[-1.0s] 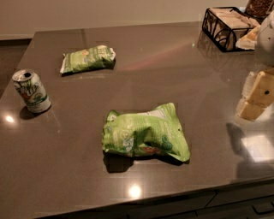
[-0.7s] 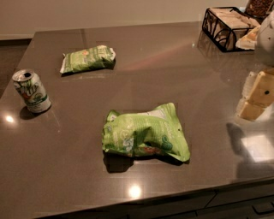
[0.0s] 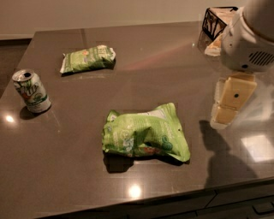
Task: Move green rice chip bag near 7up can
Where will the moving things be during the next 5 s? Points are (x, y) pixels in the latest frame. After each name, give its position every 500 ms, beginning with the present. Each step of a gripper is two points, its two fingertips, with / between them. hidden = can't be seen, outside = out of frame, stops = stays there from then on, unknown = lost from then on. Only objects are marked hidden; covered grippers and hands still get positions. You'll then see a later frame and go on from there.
green rice chip bag: (146, 133) (146, 133) (146, 133) (146, 133) (146, 133) (146, 133) (138, 131) (123, 126) (98, 117) (78, 110) (68, 102)
robot gripper: (217, 126)/(206, 53) (201, 140)/(187, 66) (185, 154)/(167, 80) (170, 165)/(150, 91) (158, 164)/(140, 99) (149, 156)/(136, 112) (139, 146)/(133, 120) (124, 137)/(121, 118) (98, 127)/(98, 109) (78, 119)/(80, 101) (67, 111)/(70, 94)

